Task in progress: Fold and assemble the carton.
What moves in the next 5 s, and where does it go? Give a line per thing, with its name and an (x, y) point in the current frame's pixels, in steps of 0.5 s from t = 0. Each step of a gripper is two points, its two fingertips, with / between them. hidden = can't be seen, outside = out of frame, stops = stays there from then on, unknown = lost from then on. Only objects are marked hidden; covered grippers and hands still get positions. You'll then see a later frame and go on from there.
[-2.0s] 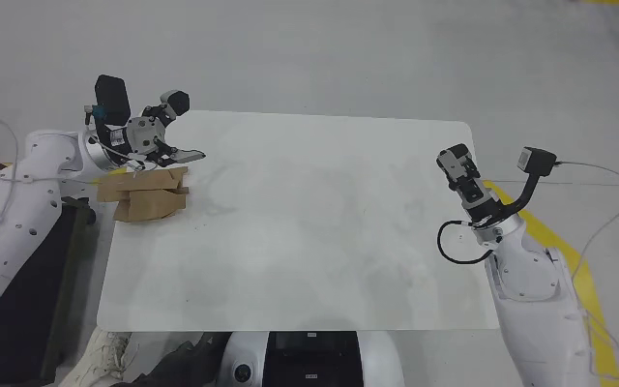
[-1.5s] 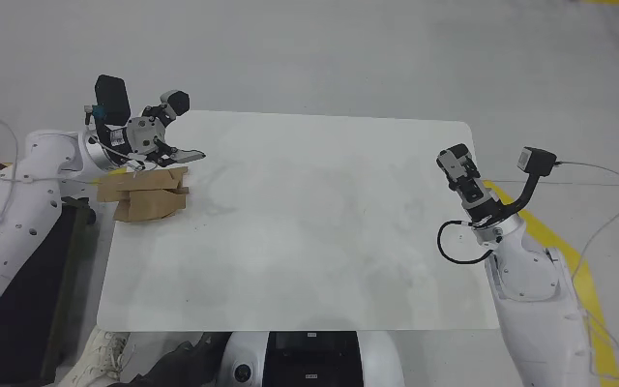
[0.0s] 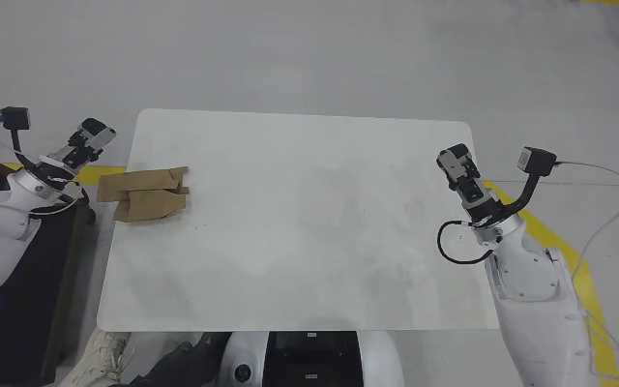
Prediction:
brown cardboard carton: (146, 193) (146, 193) (146, 193) (146, 193) (146, 193) (150, 191) (140, 181) (155, 171) (187, 161) (213, 154) (232, 152)
robot's left gripper: (103, 125)/(113, 133) (85, 144)/(97, 142) (63, 181)/(78, 163) (89, 197)/(104, 173) (101, 199)/(109, 172) (111, 186)/(112, 173) (98, 167)/(98, 167) (87, 137)/(87, 136) (137, 113)/(137, 113) (192, 100)/(192, 100) (217, 95)/(217, 95)

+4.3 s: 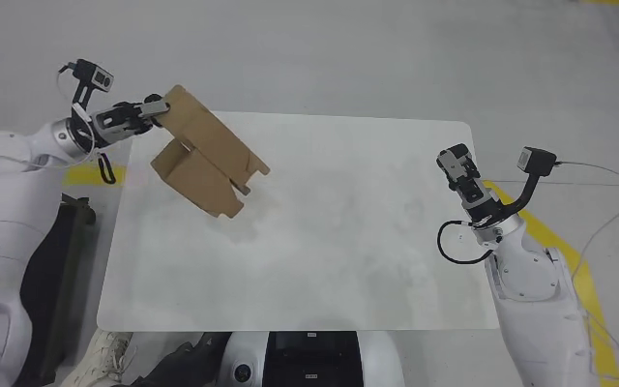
brown cardboard carton: (206, 155) (224, 153) (243, 150) (250, 145) (265, 143) (277, 147) (287, 154) stops
robot's left gripper: (171, 105)/(170, 105) (216, 95)/(216, 95) (217, 95)/(217, 95) (220, 91)/(219, 90) (238, 89)/(238, 88) (251, 100)/(251, 99) (258, 105)/(258, 104) (260, 111)/(260, 110) (261, 114)/(261, 113) (263, 112)/(263, 111) (261, 106)/(261, 105)
robot's right gripper: (443, 155)/(445, 147) (443, 155)/(445, 147) (443, 155)/(445, 147) (417, 164)/(417, 158) (338, 214)/(340, 201) (327, 220)/(321, 207) (320, 221)/(307, 212) (313, 212)/(299, 204) (323, 201)/(304, 196) (314, 186)/(305, 188) (303, 182)/(298, 185)

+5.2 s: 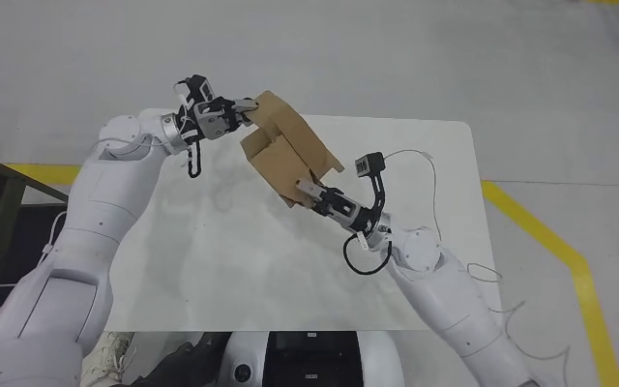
brown cardboard carton: (289, 151) (291, 155) (306, 192) (309, 210) (308, 211) (306, 203) (305, 196) (298, 196) (292, 193) (290, 189) (285, 182)
robot's left gripper: (259, 105)/(259, 104) (250, 109)/(249, 101) (224, 125)/(207, 81) (256, 166)/(258, 124) (262, 171)/(263, 128) (269, 187)/(262, 138) (275, 197)/(268, 145) (279, 199)/(270, 143) (285, 194)/(278, 152) (287, 188)/(286, 177) (285, 181)/(285, 181)
robot's right gripper: (298, 182)/(295, 185) (302, 182)/(302, 183) (313, 197)/(313, 197) (317, 220)/(317, 220) (316, 218)/(316, 218) (317, 202)/(317, 203) (322, 198)/(321, 198) (319, 201)/(318, 201) (314, 197)/(313, 197) stops

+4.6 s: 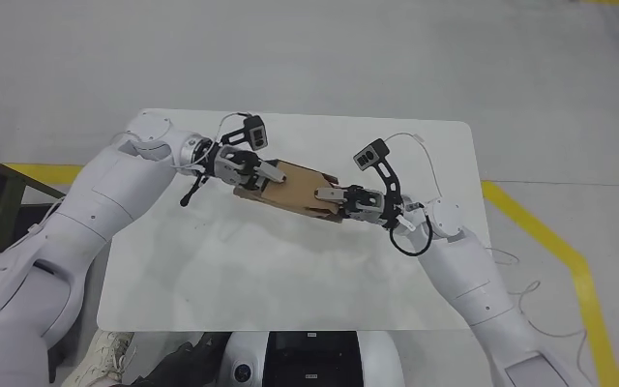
brown cardboard carton: (290, 189) (284, 180) (279, 173) (281, 173) (285, 180) (287, 184) (289, 189) (283, 178) stops
robot's left gripper: (287, 186)/(286, 177) (284, 179)/(284, 179) (273, 165)/(273, 165) (279, 166)/(278, 166) (281, 175)/(281, 175) (291, 188)/(291, 188) (292, 186)/(292, 186) (280, 163)/(280, 163) (279, 167)/(279, 167) (281, 169)/(281, 169) (282, 172)/(282, 172)
robot's right gripper: (315, 193)/(314, 194) (311, 193)/(311, 193) (357, 188)/(319, 205) (352, 192)/(313, 205) (370, 185)/(322, 192) (335, 189)/(300, 195) (329, 192)/(296, 195) (355, 208)/(314, 209) (355, 204)/(312, 204) (370, 203)/(322, 199) (377, 180)/(333, 184)

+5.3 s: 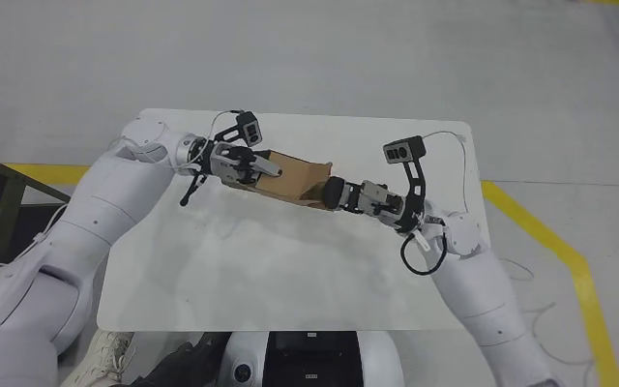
brown cardboard carton: (284, 179) (284, 175) (284, 174) (287, 175) (280, 174) (281, 183) (286, 194) (283, 206) (280, 201) (278, 184) (275, 179)
robot's left gripper: (283, 174)/(282, 174) (283, 170)/(283, 169) (283, 169)/(283, 169) (284, 174)/(284, 173) (277, 167)/(277, 166) (281, 177)/(281, 176) (284, 187)/(284, 187) (286, 197)/(286, 196) (287, 195)/(287, 194) (276, 173)/(276, 173) (273, 174)/(273, 173)
robot's right gripper: (366, 188)/(321, 189) (341, 215)/(298, 214) (319, 218)/(283, 217) (318, 215)/(282, 213) (333, 222)/(292, 217) (361, 184)/(316, 187) (363, 169)/(322, 175) (354, 177)/(317, 184) (359, 175)/(318, 183) (392, 164)/(347, 173) (379, 177)/(331, 187)

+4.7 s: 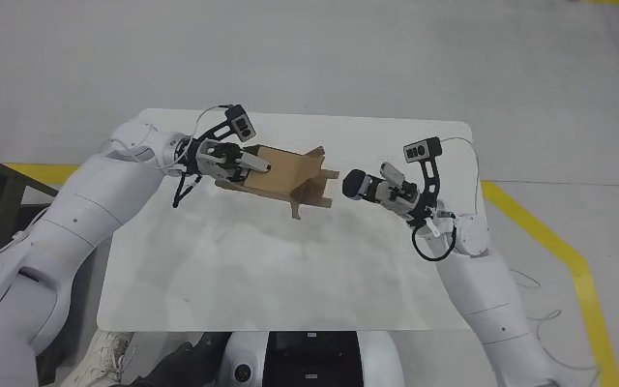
brown cardboard carton: (276, 177) (274, 180) (272, 183) (270, 184) (268, 176) (266, 168) (266, 167) (267, 179) (268, 189) (266, 193) (265, 197)
robot's left gripper: (272, 170)/(272, 169) (276, 175)/(276, 175) (279, 174)/(279, 173) (280, 176)/(280, 175) (274, 169)/(273, 168) (266, 151)/(266, 151) (275, 160)/(275, 160) (277, 173)/(277, 173) (276, 175)/(276, 175) (278, 192)/(278, 192) (273, 188)/(273, 188)
robot's right gripper: (386, 168)/(343, 179) (371, 180)/(322, 191) (339, 186)/(296, 198) (310, 192)/(280, 204) (351, 190)/(305, 193) (341, 225)/(292, 223) (333, 213)/(288, 208) (346, 196)/(300, 195) (346, 201)/(298, 199) (394, 167)/(338, 169) (375, 177)/(321, 182)

